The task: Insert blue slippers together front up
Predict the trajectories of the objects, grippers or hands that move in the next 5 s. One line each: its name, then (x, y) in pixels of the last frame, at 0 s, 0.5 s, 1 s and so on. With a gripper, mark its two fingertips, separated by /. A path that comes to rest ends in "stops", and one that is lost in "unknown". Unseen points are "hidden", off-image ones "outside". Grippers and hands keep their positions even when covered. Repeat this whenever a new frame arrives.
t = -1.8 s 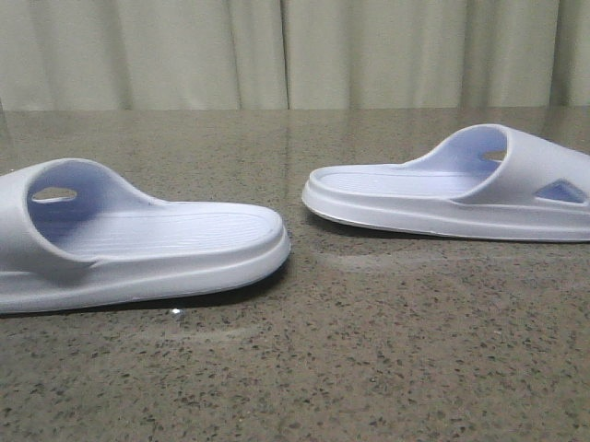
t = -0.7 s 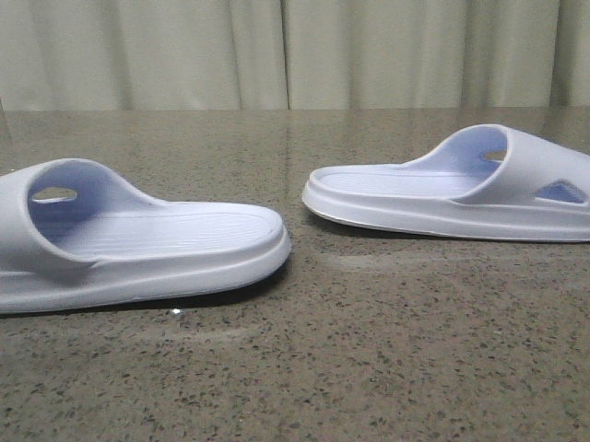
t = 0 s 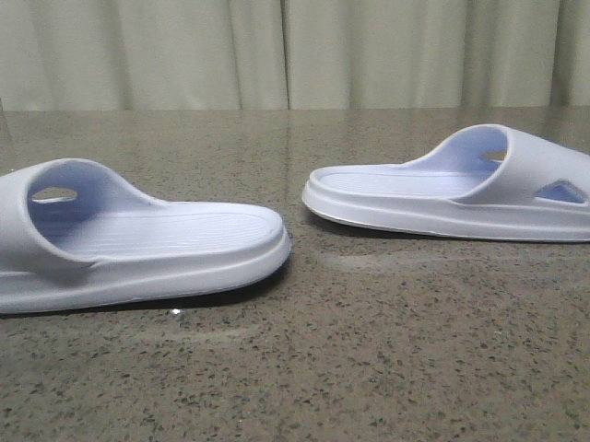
light blue slipper: (122, 241) (124, 241) (127, 240) (135, 232) (144, 197) (161, 50) (160, 52) (160, 54) stops

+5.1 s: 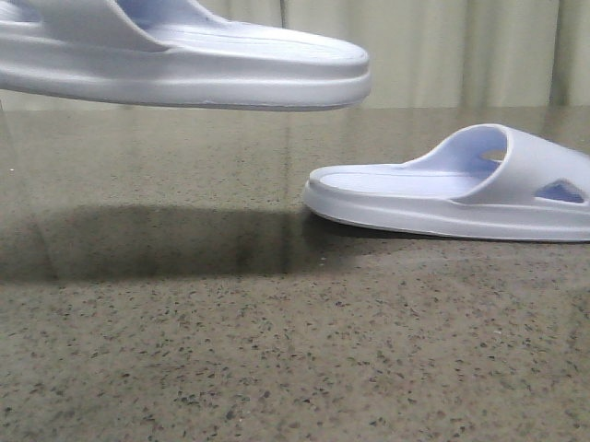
light blue slipper: (159, 57) (158, 57) (157, 57) (158, 56) (166, 52) (174, 47) (190, 39) (208, 31) (227, 22) (195, 75) (189, 66)
light blue slipper: (463, 191) (456, 189) (450, 188) (444, 187) hidden hidden hidden hidden hidden (341, 15) (347, 11)

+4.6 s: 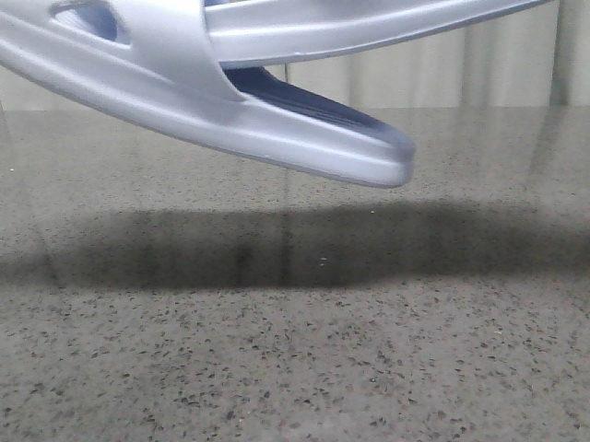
light blue slipper: (189, 85) (189, 63) (179, 67) (163, 81) (173, 69) (189, 43) (194, 21) (220, 128) (228, 184) (242, 195) (242, 209)
light blue slipper: (341, 15) (348, 10) (340, 26) (323, 49) (327, 34) (336, 9) hidden (392, 79) (392, 144) (392, 144) (389, 157)
left gripper: outside outside outside outside outside outside outside (67, 68)/(46, 104) (93, 125)/(71, 154) (116, 148)/(92, 184) (126, 140)/(92, 204)
right gripper: outside outside (479, 2)/(498, 23) (442, 13)/(467, 37) (447, 9)/(471, 30) (468, 0)/(488, 16) outside outside outside outside outside

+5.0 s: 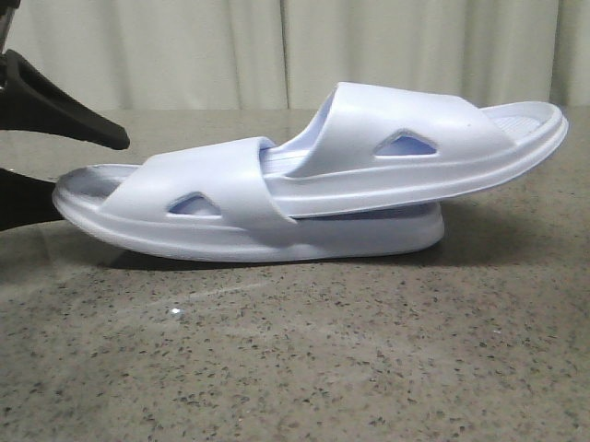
left gripper: (125, 141)/(92, 204) (79, 79)/(37, 122) (51, 41)/(4, 72) outside outside outside outside outside outside outside outside

